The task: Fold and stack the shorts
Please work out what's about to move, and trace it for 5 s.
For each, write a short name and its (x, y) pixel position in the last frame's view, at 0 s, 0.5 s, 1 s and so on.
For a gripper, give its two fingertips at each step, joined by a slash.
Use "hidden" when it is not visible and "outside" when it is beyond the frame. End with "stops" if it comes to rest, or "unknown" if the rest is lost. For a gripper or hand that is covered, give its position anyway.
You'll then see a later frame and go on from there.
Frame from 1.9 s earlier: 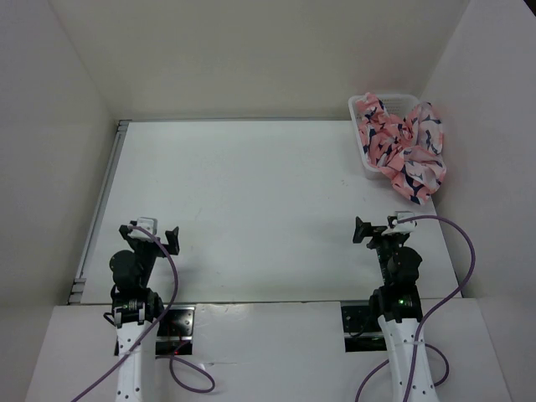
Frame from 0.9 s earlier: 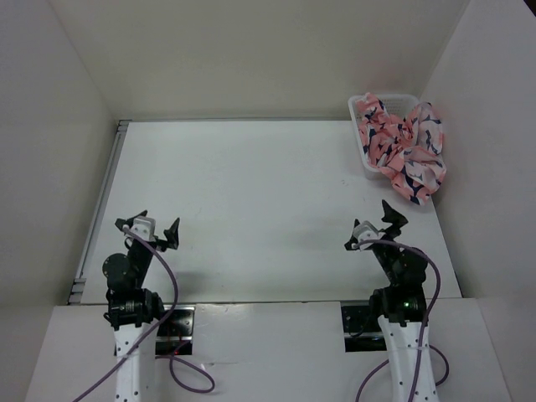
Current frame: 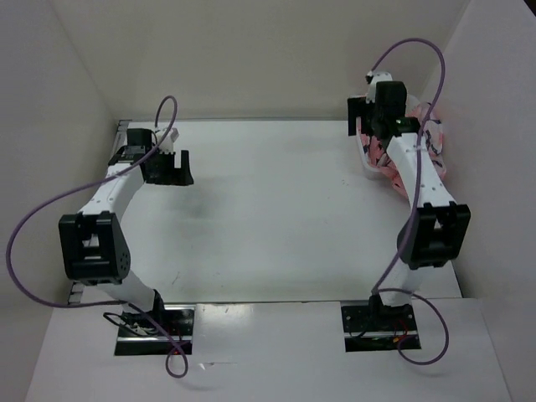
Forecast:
pink patterned shorts: (405, 148) (405, 148) (402, 147) (402, 147) (376, 136) (345, 124) (272, 110) (229, 115) (235, 153) (238, 170) (240, 171)
robot's left gripper: (170, 181)/(193, 182) (180, 182)/(202, 182) (186, 184)/(207, 185) (188, 183)/(209, 183) (179, 157)/(203, 159) (169, 154)/(194, 158) (139, 154)/(166, 154) (141, 142)/(167, 141) (171, 171)/(194, 172) (187, 186)/(209, 188) (210, 197)/(210, 197)
robot's right gripper: (354, 127)/(382, 124) (362, 137)/(373, 139) (361, 142)/(369, 144) (367, 141)/(367, 141) (384, 66)/(384, 66) (379, 17)/(379, 17) (241, 11)/(241, 11) (251, 33)/(255, 34) (277, 176)/(304, 172) (260, 176)/(283, 166) (271, 174)/(273, 173)

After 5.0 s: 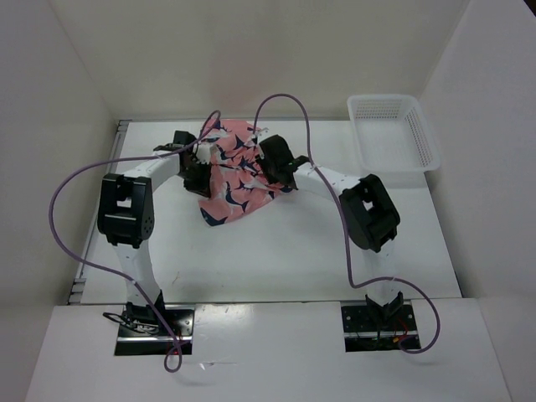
pink patterned shorts: (239, 171) (254, 176) (266, 185) (270, 189) (269, 188) (268, 187) (267, 186) (260, 173) (252, 167) (236, 150) (216, 89)
robot's left gripper: (208, 195)/(209, 196) (187, 191)/(195, 192) (207, 188)/(227, 192) (232, 225)/(251, 238) (224, 236)/(241, 254) (238, 240)/(238, 241) (238, 238)/(238, 238) (219, 220)/(219, 220) (165, 132)/(165, 132) (157, 134)/(157, 134) (109, 52)/(109, 52)
robot's right gripper: (269, 175)/(275, 172) (275, 157)/(275, 157) (300, 196)/(320, 197) (321, 193)/(346, 190) (305, 195)/(327, 185) (309, 197)/(319, 191) (309, 211)/(321, 204) (304, 186)/(304, 186) (315, 123)/(315, 123) (306, 138)/(306, 138) (317, 72)/(317, 72)

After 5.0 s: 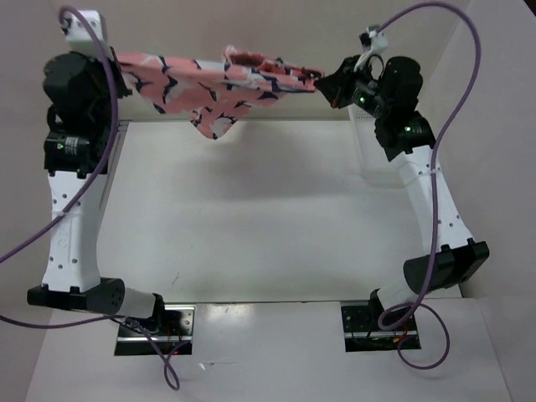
pink patterned shorts: (214, 85) (250, 177) (245, 195) (244, 198) (244, 198) (244, 198) (244, 198) (248, 199) (250, 199) (250, 199) (245, 212)
robot's left gripper: (115, 62)/(115, 62) (172, 224)/(172, 224) (171, 240)/(171, 240) (163, 215)/(190, 225) (190, 150)/(213, 155) (199, 153)/(215, 156) (210, 169)/(210, 169) (187, 182)/(192, 183) (195, 139)/(216, 142) (212, 160)/(212, 160) (187, 186)/(208, 190)
robot's right gripper: (317, 82)/(317, 82) (322, 211)/(322, 211) (312, 208)/(334, 211) (281, 178)/(304, 169) (253, 190)/(269, 179) (243, 195)/(260, 182) (257, 195)/(258, 194) (278, 172)/(278, 172) (285, 172)/(285, 172) (286, 169)/(286, 169) (290, 174)/(290, 174)

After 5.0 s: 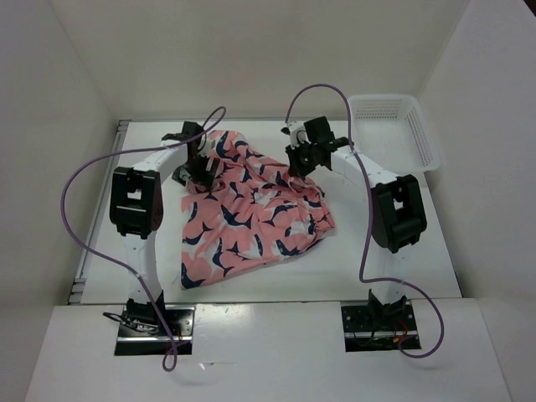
pink patterned shorts: (245, 213) (245, 214) (245, 216) (244, 218) (242, 205) (247, 207) (244, 200) (250, 214) (250, 220) (247, 230) (246, 237)
robot's left gripper: (187, 185)/(209, 190) (191, 107)/(214, 110) (217, 139)/(237, 143) (233, 146)/(233, 146) (208, 106)/(208, 106) (249, 112)/(249, 112) (235, 87)/(235, 87) (252, 129)/(252, 129) (197, 193)/(197, 193) (187, 194)/(187, 194) (189, 209)/(189, 209)
robot's right gripper: (290, 174)/(290, 174) (282, 193)/(282, 193) (282, 199)/(282, 199) (286, 196)/(286, 196) (303, 175)/(303, 175) (315, 185)/(315, 185) (314, 186)/(314, 186) (315, 185)/(315, 185) (318, 190)/(318, 190) (321, 202)/(321, 202) (321, 205)/(321, 205)

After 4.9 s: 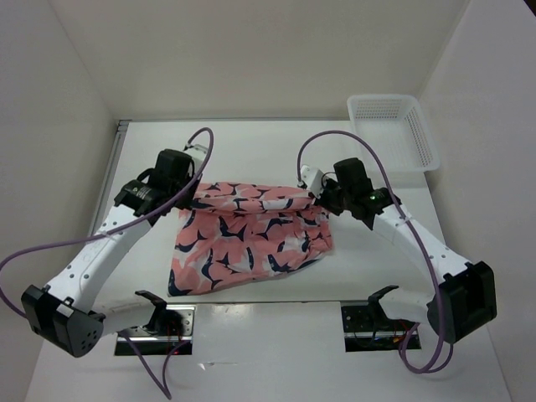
pink patterned shorts: (246, 235) (243, 242) (242, 244) (242, 244) (243, 244) (242, 220) (240, 190) stops
robot's left gripper: (187, 195)/(187, 195) (195, 255)/(198, 256) (186, 248)/(201, 258) (165, 212)/(190, 218) (184, 234)/(198, 237) (191, 222)/(191, 222) (178, 165)/(197, 169) (173, 202)/(193, 206) (185, 210)/(190, 211) (187, 211)/(187, 211) (187, 208)/(187, 208)
robot's right gripper: (323, 200)/(323, 200) (306, 238)/(305, 238) (321, 253)/(314, 225) (289, 225)/(302, 204) (295, 226)/(306, 217) (296, 201)/(297, 200) (283, 165)/(302, 157) (290, 186)/(304, 178) (291, 204)/(309, 194) (292, 206)/(308, 198) (290, 196)/(302, 191)

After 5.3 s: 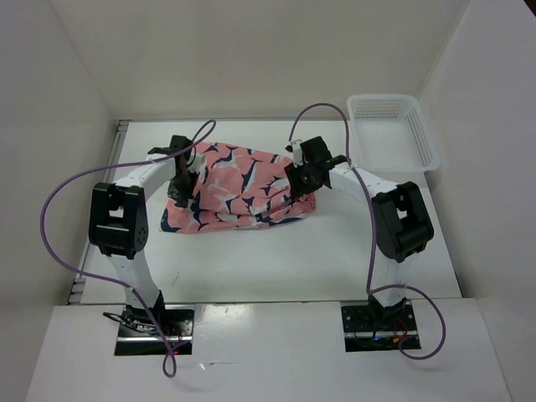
pink patterned shorts: (240, 189) (239, 190) (238, 194) (235, 206) stops
robot's left gripper: (186, 205)/(186, 205) (181, 186)/(181, 186) (176, 212)/(176, 212) (172, 235)/(183, 239) (179, 200)/(192, 204) (181, 238)/(184, 239) (174, 240)/(186, 245) (175, 236)/(189, 242) (170, 235)/(185, 240) (168, 209)/(185, 213) (168, 227)/(175, 230)
robot's right gripper: (292, 195)/(303, 190) (303, 186)/(303, 186) (304, 192)/(304, 192) (306, 218)/(313, 204) (302, 185)/(303, 183) (292, 221)/(292, 221) (293, 213)/(300, 208) (294, 197)/(316, 190) (299, 202)/(299, 202) (294, 198)/(313, 195) (299, 194)/(320, 191)

